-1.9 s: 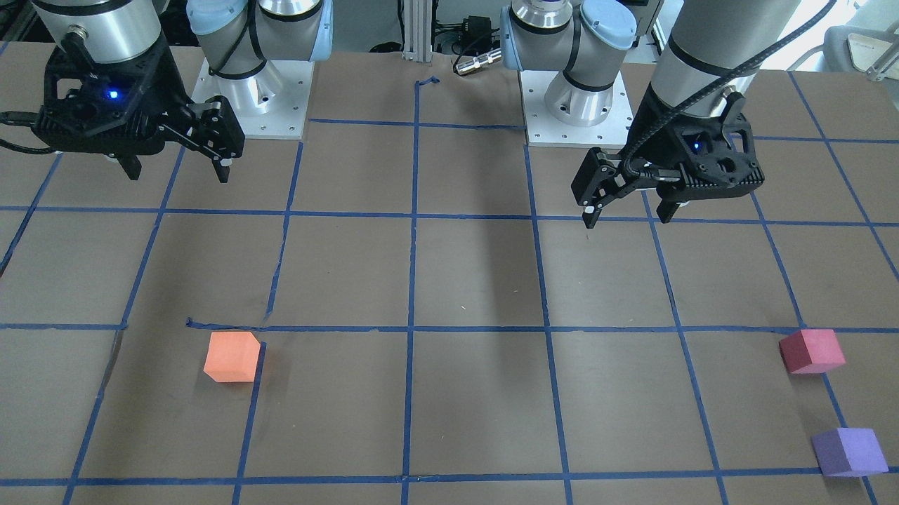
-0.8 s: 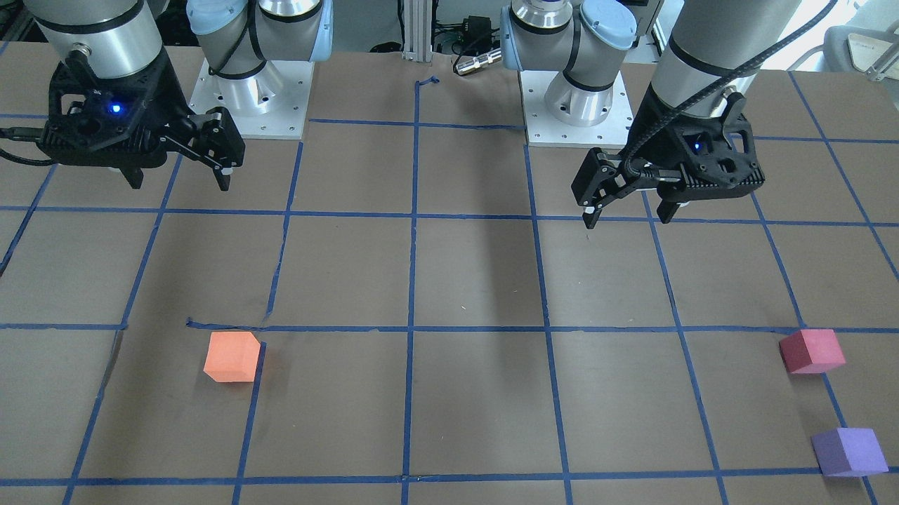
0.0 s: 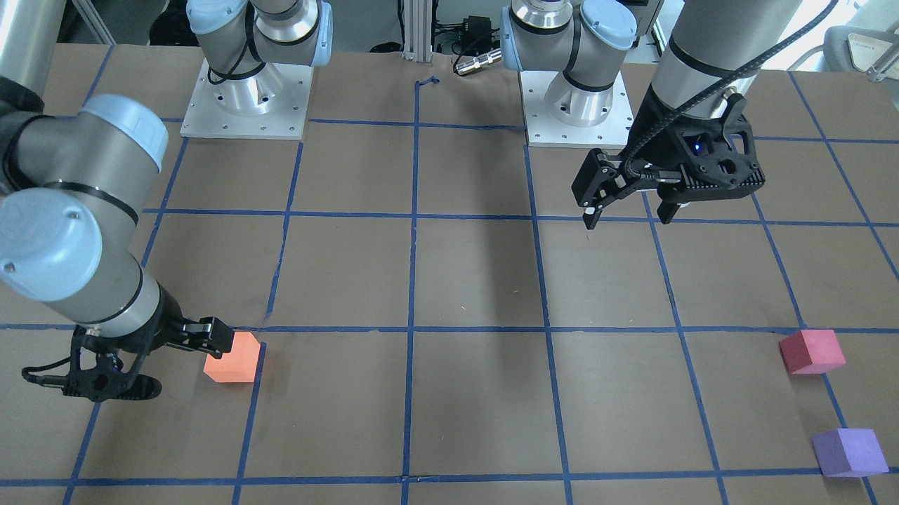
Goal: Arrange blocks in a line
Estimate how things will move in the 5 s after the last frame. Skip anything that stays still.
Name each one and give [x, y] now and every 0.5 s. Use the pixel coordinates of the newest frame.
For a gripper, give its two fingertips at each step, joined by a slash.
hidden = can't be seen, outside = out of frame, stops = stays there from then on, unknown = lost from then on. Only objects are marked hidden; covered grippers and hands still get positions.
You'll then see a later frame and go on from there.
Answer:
orange block: [232, 356] [232, 357] [232, 358] [242, 361] [289, 368] [351, 366] [414, 358] [421, 358] [427, 358] stops
robot's right gripper: [219, 353]/[154, 350] [243, 371]/[185, 367] [255, 355]/[204, 353] [247, 364]/[214, 362] [314, 367]/[279, 365] [411, 355]/[379, 353] [438, 356]/[407, 357] [441, 355]/[410, 357] [442, 355]/[412, 355] [444, 353]/[414, 354] [450, 352]/[412, 353]

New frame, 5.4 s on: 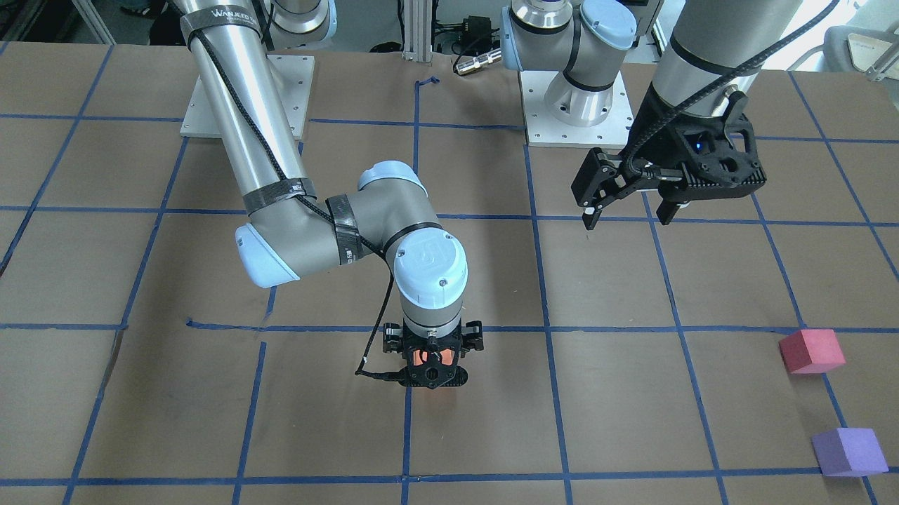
orange block: [433, 356] [433, 356] [433, 356] [433, 356] [433, 356] [433, 356] [433, 356] [433, 356] [433, 357] [436, 360] [495, 375]
robot's left gripper: [657, 219]/[590, 224] [657, 220]/[590, 224] [657, 220]/[590, 225] [657, 220]/[590, 225] [657, 220]/[589, 225] [646, 249]/[580, 256] [551, 323]/[486, 327] [481, 359]/[423, 358] [468, 368]/[415, 366] [463, 368]/[415, 367] [460, 367]/[431, 370]
robot's right gripper: [460, 350]/[408, 351] [434, 345]/[376, 345] [319, 275]/[250, 273] [270, 160]/[193, 161] [236, 170]/[157, 169] [218, 181]/[137, 179] stops

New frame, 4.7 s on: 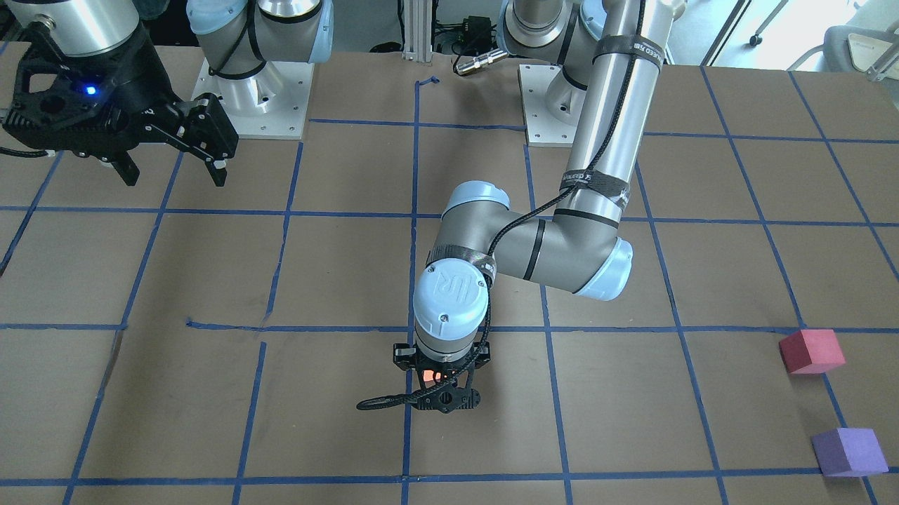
orange block: [437, 362] [544, 385] [651, 409] [745, 404] [792, 396] [817, 391] [841, 386] [832, 391] stops
robot's left gripper: [456, 367]/[422, 367] [489, 378]/[459, 384] [651, 420]/[625, 429] [788, 414]/[762, 422] [860, 397]/[833, 399] [881, 400]/[854, 400] [866, 401]/[840, 398] [853, 408]/[828, 404] [841, 411]/[816, 407] [841, 411]/[811, 407] [864, 407]/[811, 400]

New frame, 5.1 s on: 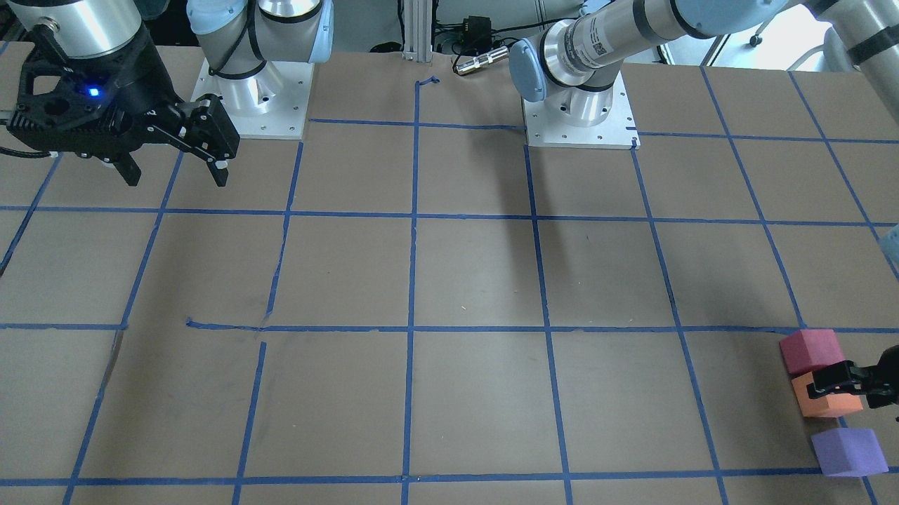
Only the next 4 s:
robot's left gripper: [866, 400]/[811, 392] [857, 344]/[800, 336] [818, 272]/[756, 271] [764, 224]/[696, 225] [708, 198]/[640, 197] [671, 181]/[605, 181] [645, 172]/[580, 173] [634, 171]/[570, 172] [632, 171]/[568, 171]

